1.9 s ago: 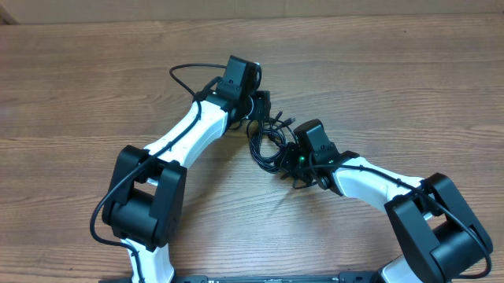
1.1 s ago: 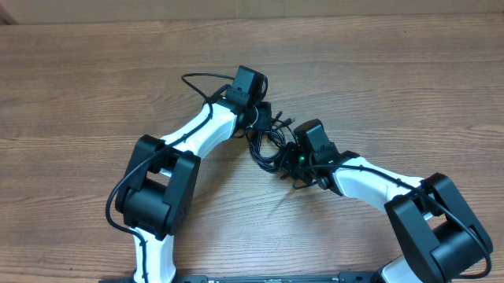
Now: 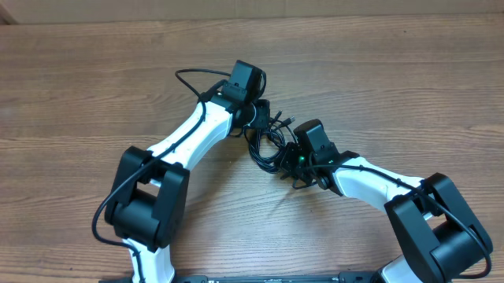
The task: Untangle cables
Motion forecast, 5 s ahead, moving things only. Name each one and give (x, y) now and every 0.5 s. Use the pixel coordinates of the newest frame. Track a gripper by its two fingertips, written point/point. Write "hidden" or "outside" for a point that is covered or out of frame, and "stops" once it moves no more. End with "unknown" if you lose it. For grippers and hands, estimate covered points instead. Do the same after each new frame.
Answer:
black cable bundle: (269, 144) (268, 144) (264, 149) (255, 147) (256, 146) (261, 146) (261, 146) (264, 149) stops
robot's left gripper: (254, 116)/(267, 116) (259, 121)/(260, 121) (253, 128)/(254, 128) (225, 129)/(226, 129) (233, 132)/(233, 132) (239, 133)/(240, 133) (242, 131)/(242, 131) (263, 138)/(263, 137) (255, 149)/(255, 149) (256, 156)/(256, 156) (249, 163)/(259, 163)
robot's right gripper: (279, 162)/(279, 162) (271, 158)/(276, 161) (268, 154)/(280, 162) (266, 156)/(281, 168) (267, 158)/(285, 172) (273, 158)/(276, 161) (274, 157)/(274, 157) (274, 157)/(274, 157) (272, 153)/(272, 153) stops

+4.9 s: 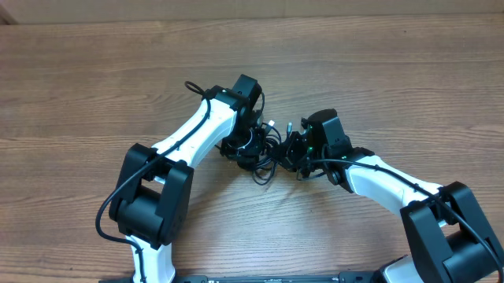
robot's left gripper: (252, 161)/(257, 161) (231, 163)/(265, 164) (228, 141)/(264, 146) (227, 131)/(262, 140) (236, 131)/(266, 144) (247, 132)/(264, 144) (248, 140)/(263, 156) (242, 133)/(264, 155) (238, 130)/(262, 151) (239, 133)/(259, 152) (244, 135)/(252, 143)

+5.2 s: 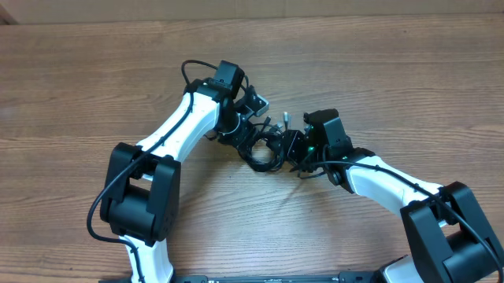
black cable bundle: (264, 147) (271, 148) (275, 148) (274, 150) (275, 150) (276, 150) (273, 148) (260, 133) (253, 127) (257, 130) (258, 129)
robot's left gripper: (239, 132)/(252, 143) (245, 139)/(259, 154) (259, 143)/(269, 155) (267, 143)/(276, 153) (276, 154)/(280, 159) (272, 158)/(281, 168) (274, 166)/(274, 166) (269, 132)/(270, 133) (251, 128)/(251, 128) (256, 129)/(256, 129) (256, 128)/(256, 128)
robot's right gripper: (271, 144)/(282, 152) (288, 145)/(300, 158) (301, 153)/(313, 169) (315, 150)/(328, 169) (322, 148)/(335, 168) (322, 148)/(335, 168) (323, 150)/(335, 167) (309, 146)/(316, 154) (283, 144)/(289, 147) (273, 137)/(279, 136) (268, 132)/(272, 131)

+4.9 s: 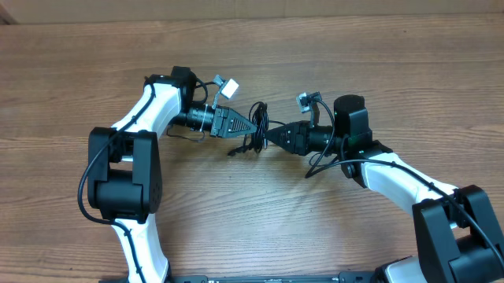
black cable bundle: (257, 129) (258, 129) (257, 131) (255, 132) (256, 134) (258, 139) (261, 146) (250, 148) stops
robot's left gripper: (256, 128)/(256, 128) (257, 127)/(257, 127) (257, 128)/(257, 128) (260, 127)/(260, 127) (262, 129)/(262, 129) (259, 141)/(259, 141) (237, 143)/(237, 143) (218, 146)/(219, 146) (204, 128)/(222, 124) (237, 135)/(253, 136) (234, 141)/(248, 142)
robot's right gripper: (268, 134)/(272, 132) (268, 131)/(272, 130) (263, 132)/(267, 130) (263, 133)/(265, 131) (264, 134)/(264, 134) (278, 127)/(278, 127) (296, 125)/(296, 125) (320, 139)/(320, 139) (301, 136)/(306, 141) stops

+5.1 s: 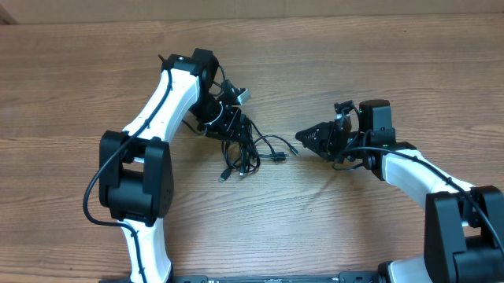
black cable bundle: (247, 150) (247, 150) (253, 148) (263, 150) (266, 151) (267, 152) (268, 152) (269, 152) (269, 153) stops
robot's left gripper: (235, 140)/(249, 141) (243, 140)/(255, 142) (249, 143)/(249, 143) (259, 147)/(259, 147) (262, 148)/(262, 148) (264, 150)/(264, 150) (265, 150)/(266, 150) (263, 151)/(265, 153) (259, 150)/(266, 156) (267, 160)/(267, 160) (265, 162)/(265, 162)
robot's right gripper: (299, 137)/(304, 141) (299, 137)/(304, 142) (297, 139)/(303, 144) (278, 138)/(286, 143) (269, 138)/(275, 141) (269, 138)/(274, 141) (267, 138)/(271, 141) (269, 142)/(269, 142) (271, 140)/(271, 140) (271, 141)/(271, 141) (271, 144)/(276, 147)

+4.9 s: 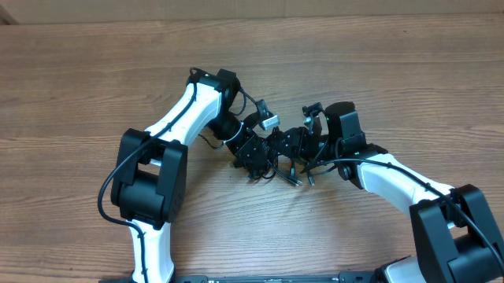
robot's left gripper: (265, 162)/(265, 162) (265, 162)/(265, 162) (265, 163)/(265, 163) (260, 158)/(260, 159) (256, 157)/(256, 157) (256, 156)/(256, 156) (255, 155)/(255, 155) (255, 155)/(255, 155) (255, 155)/(256, 155) (256, 155)/(256, 155) (260, 155)/(260, 155)
robot's right gripper: (271, 143)/(276, 146) (273, 146)/(275, 147) (277, 150)/(277, 150) (286, 159)/(286, 159) (288, 150)/(288, 150) (315, 146)/(315, 146) (320, 141)/(340, 157) (303, 135)/(320, 147) (284, 147)/(300, 153) (275, 143)/(290, 148) (276, 146)/(290, 152)

